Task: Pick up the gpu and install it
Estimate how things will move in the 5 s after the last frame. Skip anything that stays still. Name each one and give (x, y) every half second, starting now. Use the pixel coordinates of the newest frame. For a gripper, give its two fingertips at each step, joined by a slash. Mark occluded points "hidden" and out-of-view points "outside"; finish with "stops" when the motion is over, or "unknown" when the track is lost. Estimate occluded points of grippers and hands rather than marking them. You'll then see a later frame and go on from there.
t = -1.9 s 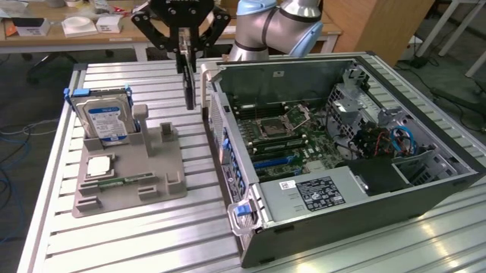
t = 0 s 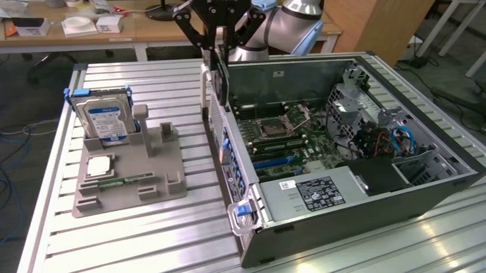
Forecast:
graphics card: (220, 73) (228, 72) (235, 71) (242, 71) (249, 70) (254, 70) (261, 70) (267, 69) (271, 69) (275, 68) (282, 68)
gripper: (223, 69)/(214, 69) (231, 68)/(221, 68) (238, 67)/(229, 68) (245, 66)/(236, 67) (251, 66)/(242, 66) (257, 66)/(248, 66) (263, 65)/(254, 65) (269, 65)/(261, 65) (273, 66)/(264, 67) (276, 66)/(267, 67) (284, 66)/(275, 66)

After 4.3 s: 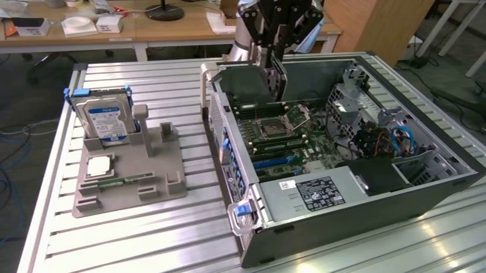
graphics card: (273, 69) (279, 68) (287, 67) (294, 67) (301, 66) (307, 66) (312, 66) stops
gripper: (275, 66)/(266, 67) (281, 66)/(272, 66) (289, 65)/(281, 66) (298, 65)/(289, 65) (305, 64)/(297, 64) (314, 63)/(305, 63) (320, 63)/(312, 63) stops

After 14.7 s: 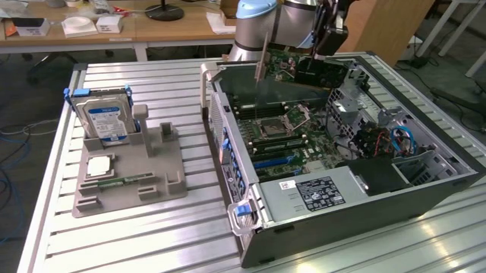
graphics card: (302, 71) (302, 71) (302, 73) (302, 74) (302, 75) (302, 76) (301, 78) (301, 81) (300, 84) (298, 88) (297, 93)
gripper: (312, 66)/(313, 70) (311, 66)/(313, 71) (311, 66)/(313, 71) (311, 67)/(313, 72) (310, 68)/(314, 73) (311, 69)/(315, 74) (311, 71)/(315, 76) (311, 74)/(314, 79) (308, 77)/(312, 82) (307, 81)/(310, 86) (305, 85)/(309, 90)

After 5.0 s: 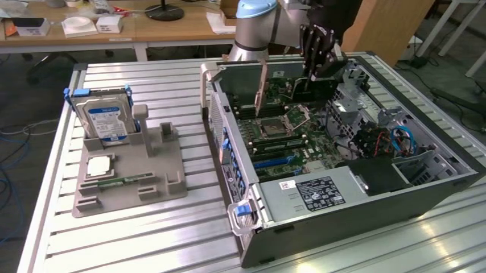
graphics card: (297, 93) (296, 97) (294, 101) (293, 105) (291, 109) (290, 113) (288, 117) (287, 120) (285, 123) (284, 125) (284, 127)
gripper: (305, 85)/(309, 90) (304, 89)/(307, 94) (303, 93)/(305, 98) (301, 98)/(304, 103) (300, 102)/(303, 107) (298, 106)/(302, 111) (296, 109)/(299, 115) (294, 112)/(297, 118) (293, 115)/(296, 121) (290, 117)/(293, 122) (290, 119)/(293, 125)

